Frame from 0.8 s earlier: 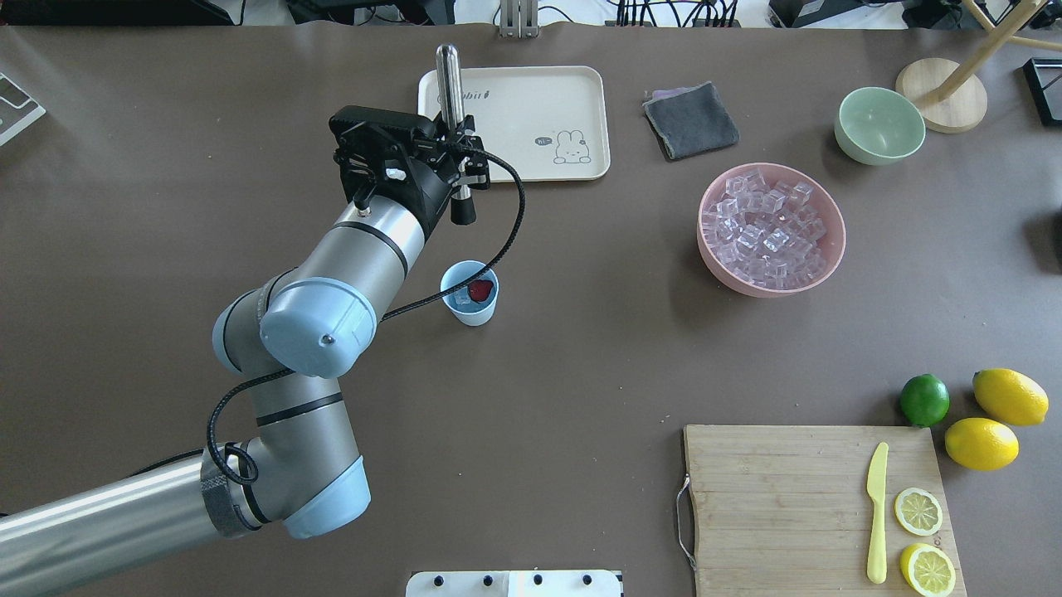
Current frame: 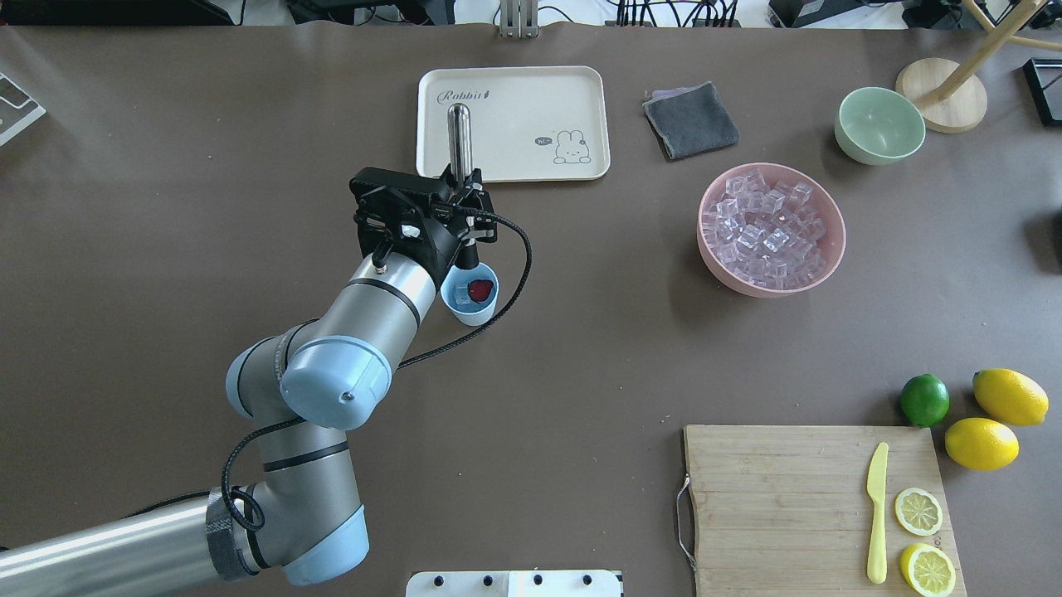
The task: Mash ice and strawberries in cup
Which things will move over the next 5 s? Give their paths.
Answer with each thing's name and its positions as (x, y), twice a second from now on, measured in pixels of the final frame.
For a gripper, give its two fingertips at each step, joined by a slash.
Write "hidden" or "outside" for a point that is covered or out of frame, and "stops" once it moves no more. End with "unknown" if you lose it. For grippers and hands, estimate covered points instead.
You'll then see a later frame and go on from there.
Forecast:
steel muddler with black tip: (463, 189) (463, 198) (465, 206) (468, 189) (464, 196) (461, 183) (458, 169) (376, 140) (188, 147) (47, 254) (4, 316)
robot's left gripper: (456, 169)/(477, 172) (457, 179)/(477, 183) (459, 190)/(479, 193) (460, 158)/(481, 162) (459, 188)/(479, 192) (459, 205)/(479, 210) (464, 190)/(484, 194) (397, 97)/(417, 102) (182, 116)/(200, 119) (33, 258)/(50, 259) outside/(9, 314)

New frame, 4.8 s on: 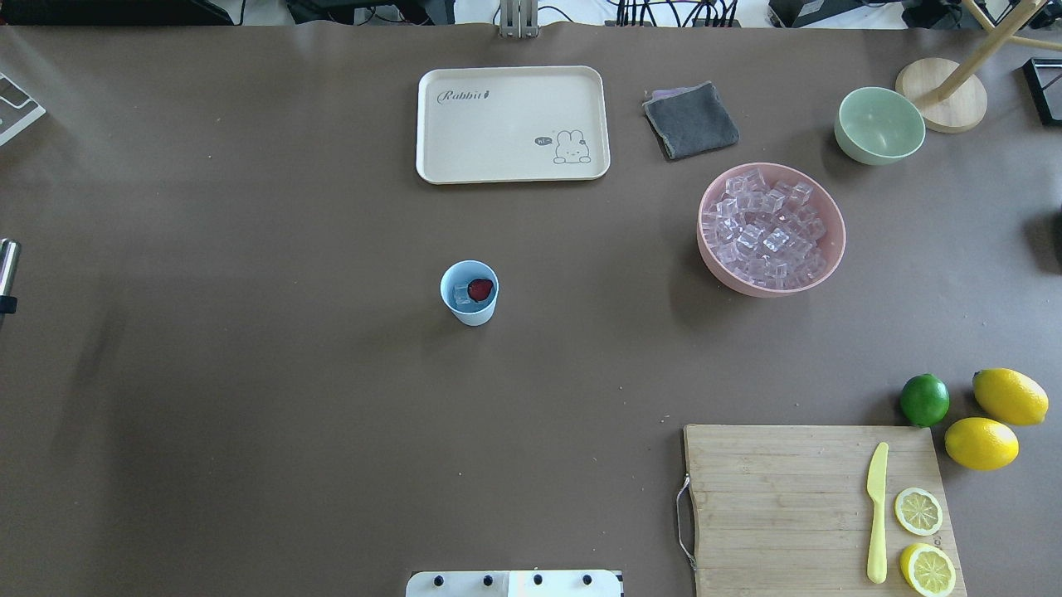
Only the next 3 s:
steel muddler with black tip: (0, 315) (9, 318) (18, 320) stops
robot's left gripper: outside/(14, 304) (4, 308)/(20, 309) (12, 290)/(42, 290) outside/(41, 226) outside/(25, 204) outside outside

